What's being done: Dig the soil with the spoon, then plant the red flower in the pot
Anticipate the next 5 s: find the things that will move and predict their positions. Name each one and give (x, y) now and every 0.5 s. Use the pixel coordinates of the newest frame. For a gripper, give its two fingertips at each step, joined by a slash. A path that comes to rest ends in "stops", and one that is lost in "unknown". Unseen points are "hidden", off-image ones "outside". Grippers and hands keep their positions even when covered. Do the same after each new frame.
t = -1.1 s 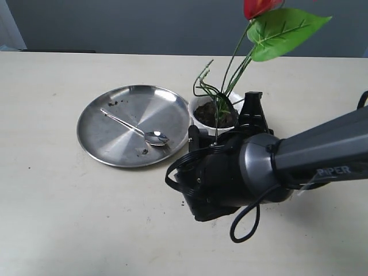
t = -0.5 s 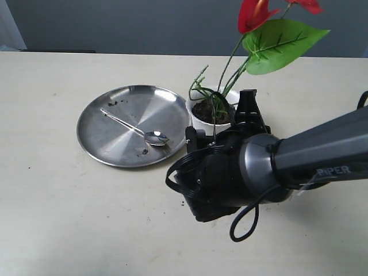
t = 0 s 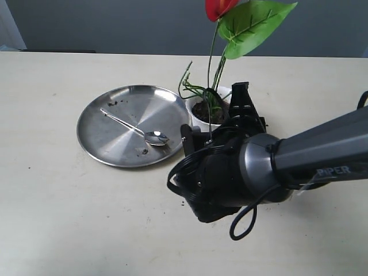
red flower with green leaf and stems: (233, 49) (256, 46) (260, 51) (270, 61) (280, 71) (286, 77) stops
robot's right gripper: (258, 121)/(258, 121) (263, 116)/(262, 115) (262, 125)/(262, 124) (262, 117)/(262, 116) (257, 120)/(257, 103) (258, 123)/(259, 106) (264, 103)/(269, 84) (221, 105)/(221, 105) (204, 101)/(204, 101) outside outside

